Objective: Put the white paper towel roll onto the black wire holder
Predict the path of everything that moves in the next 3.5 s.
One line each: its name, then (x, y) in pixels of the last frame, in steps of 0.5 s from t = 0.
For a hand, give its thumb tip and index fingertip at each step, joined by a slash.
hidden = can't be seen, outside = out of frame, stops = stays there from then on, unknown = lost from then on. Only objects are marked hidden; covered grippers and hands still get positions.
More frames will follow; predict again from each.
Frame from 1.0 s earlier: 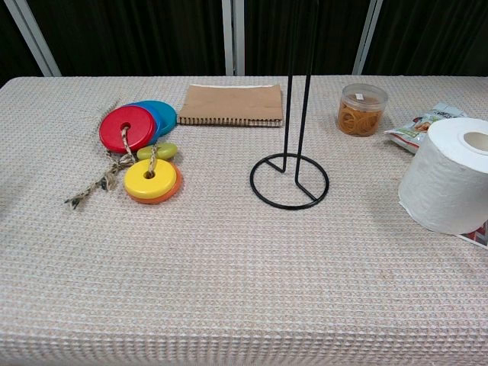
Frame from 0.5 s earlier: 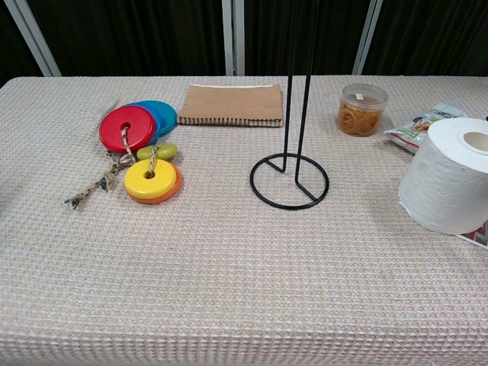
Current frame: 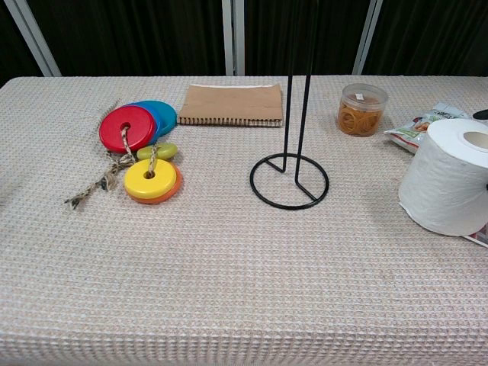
white paper towel roll: (453, 177) (455, 115) (454, 19) hidden (302, 0) (312, 34) (306, 112) (298, 146)
black five-fingered robot hand: (486, 187)/(474, 115) (486, 153)/(480, 90) outside outside outside (332, 30)/(343, 2) (335, 48)/(351, 11) outside

